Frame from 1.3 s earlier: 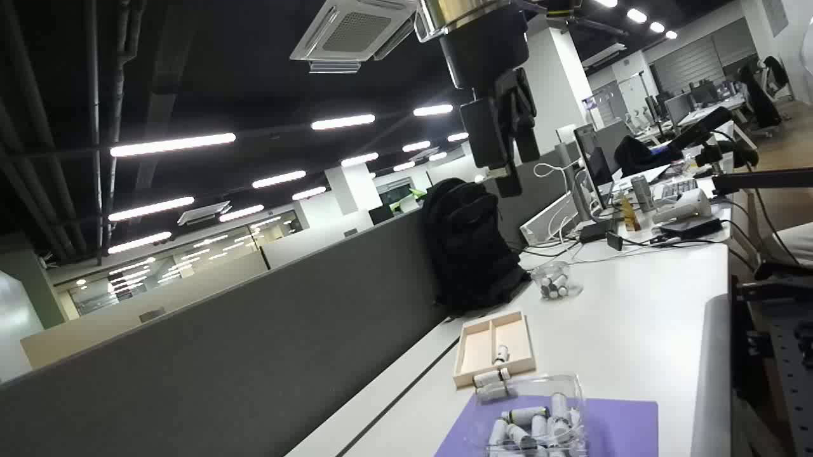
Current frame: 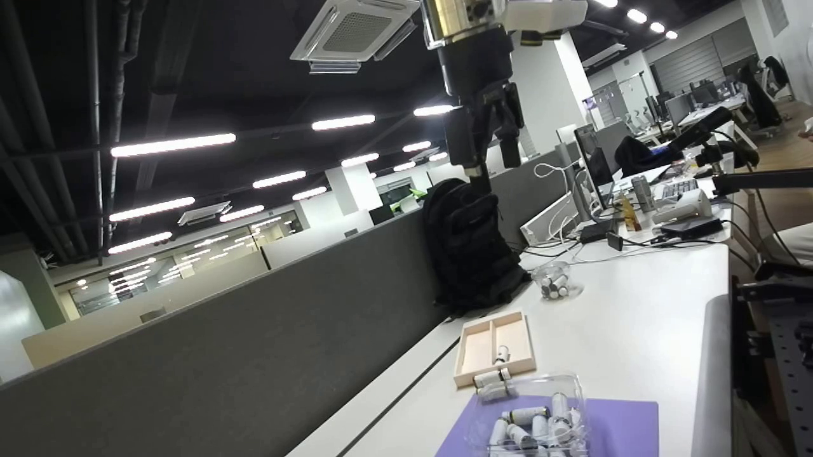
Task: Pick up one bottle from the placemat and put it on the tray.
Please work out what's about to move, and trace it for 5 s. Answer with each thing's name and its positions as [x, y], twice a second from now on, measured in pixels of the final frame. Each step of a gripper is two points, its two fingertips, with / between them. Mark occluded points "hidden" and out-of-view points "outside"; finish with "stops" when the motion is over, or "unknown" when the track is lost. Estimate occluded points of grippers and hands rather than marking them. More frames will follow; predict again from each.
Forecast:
gripper: [508, 167]/[481, 191] [502, 198]/[472, 215] [477, 235]/[460, 251] [472, 240]/[456, 256] [479, 267]/[464, 285] [483, 310]/[471, 333] [487, 334]/[476, 359] [495, 348]/[485, 374] [501, 360]/[492, 387] [499, 366]/[491, 393] [497, 383]/[493, 397]

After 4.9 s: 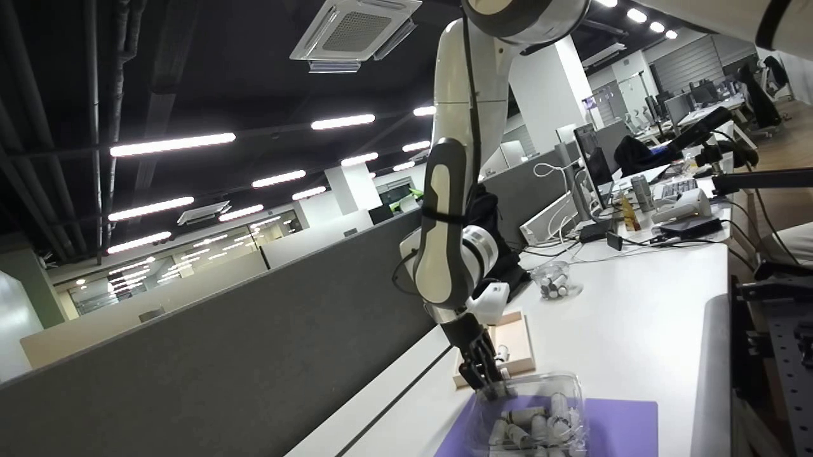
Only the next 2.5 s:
small white bottle: [495, 392] [490, 385] [486, 355] [486, 340] [488, 334] [482, 341]
gripper: [497, 381]/[493, 397] [492, 387]/[491, 395] [484, 353]/[482, 360] [485, 330]/[482, 336] [488, 333]/[487, 338] [483, 341]/[481, 345]

